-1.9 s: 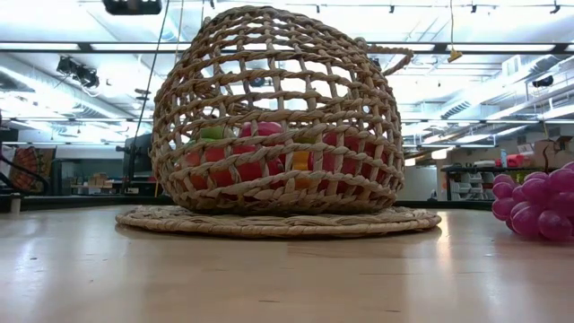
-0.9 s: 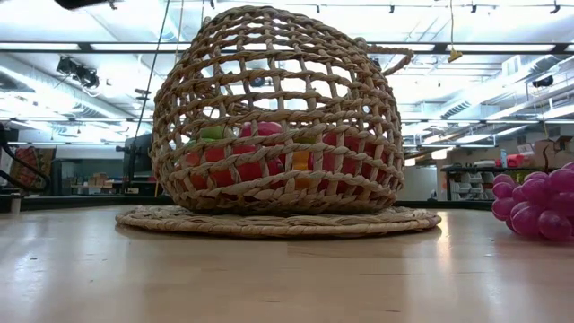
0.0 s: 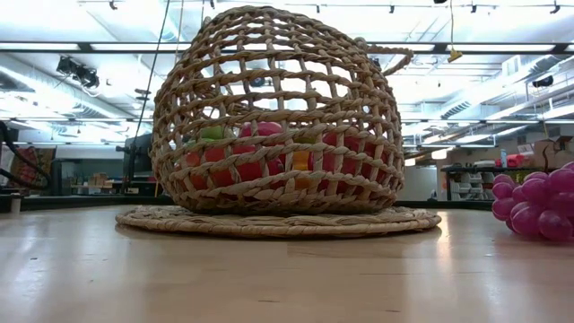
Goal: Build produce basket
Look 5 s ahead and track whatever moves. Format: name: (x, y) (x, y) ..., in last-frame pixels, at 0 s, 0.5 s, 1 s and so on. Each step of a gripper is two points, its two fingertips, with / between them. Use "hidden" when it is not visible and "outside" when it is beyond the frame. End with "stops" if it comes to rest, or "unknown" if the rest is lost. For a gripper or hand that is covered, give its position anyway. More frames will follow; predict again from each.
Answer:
robot's left gripper: outside outside outside (62, 182)/outside (58, 153)/outside outside outside outside (76, 168)/(21, 146) outside outside

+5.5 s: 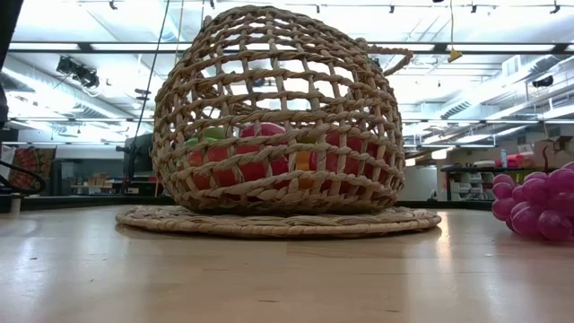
orange bell pepper: hidden hidden hidden hidden hidden hidden (295, 16) (274, 89) (258, 116) (253, 121) (249, 121)
robot's left gripper: outside outside outside outside outside outside (290, 36)/outside (267, 106)/(277, 96) (257, 117)/(264, 105) (279, 70)/(296, 50) (269, 1)/outside

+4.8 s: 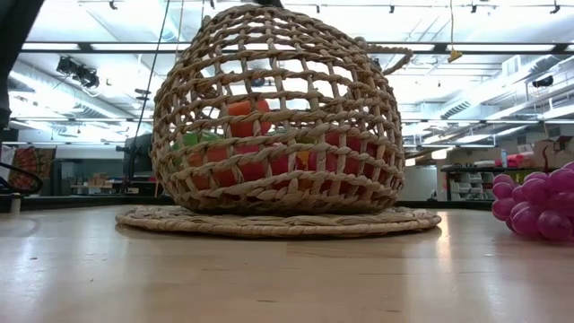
purple grape bunch: (544, 202) (544, 202) (544, 202) (541, 201) (529, 198) (524, 198) (521, 197) (518, 196) (518, 196) (503, 196) (491, 172)
robot's left gripper: (282, 23)/outside outside outside outside (199, 8)/outside (182, 28)/outside (174, 77)/(175, 40) (169, 105)/(170, 68) (157, 137)/(162, 110) (145, 157)/(153, 132) (147, 154)/(152, 132)
robot's right gripper: outside outside/(456, 6) outside/(494, 45) outside/(507, 130) outside/(504, 193) outside/(483, 202) outside/(480, 201) (562, 188)/(465, 182) (571, 198)/(482, 193) (535, 189)/(494, 187) (490, 160)/(479, 160)

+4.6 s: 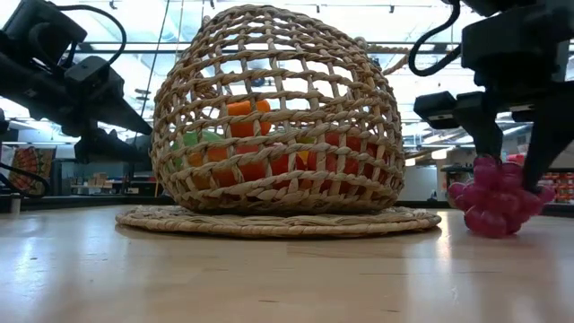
orange bell pepper: (249, 121) (249, 121) (249, 121) (249, 121) (249, 121) (249, 121) (249, 121) (249, 121) (226, 117) stops
purple grape bunch: (499, 196) (489, 166) (455, 60) hidden hidden hidden (278, 26) (274, 107) (265, 138) stops
robot's right gripper: (523, 189)/(489, 187) (482, 145)/(476, 146) (452, 59)/(448, 62) outside outside outside (282, 2)/(283, 4) (273, 85)/(274, 87) (285, 42)/(292, 63) outside outside

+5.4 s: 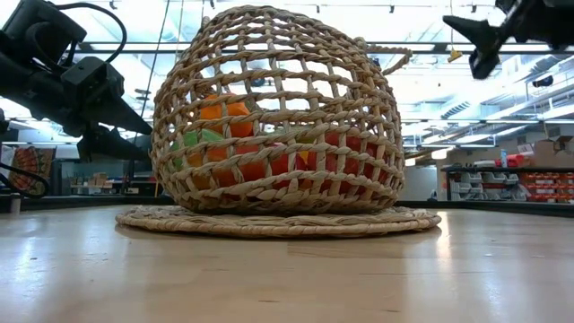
robot's right gripper: outside/(439, 20) (462, 24)/(449, 50) (462, 53)/(449, 74) stops

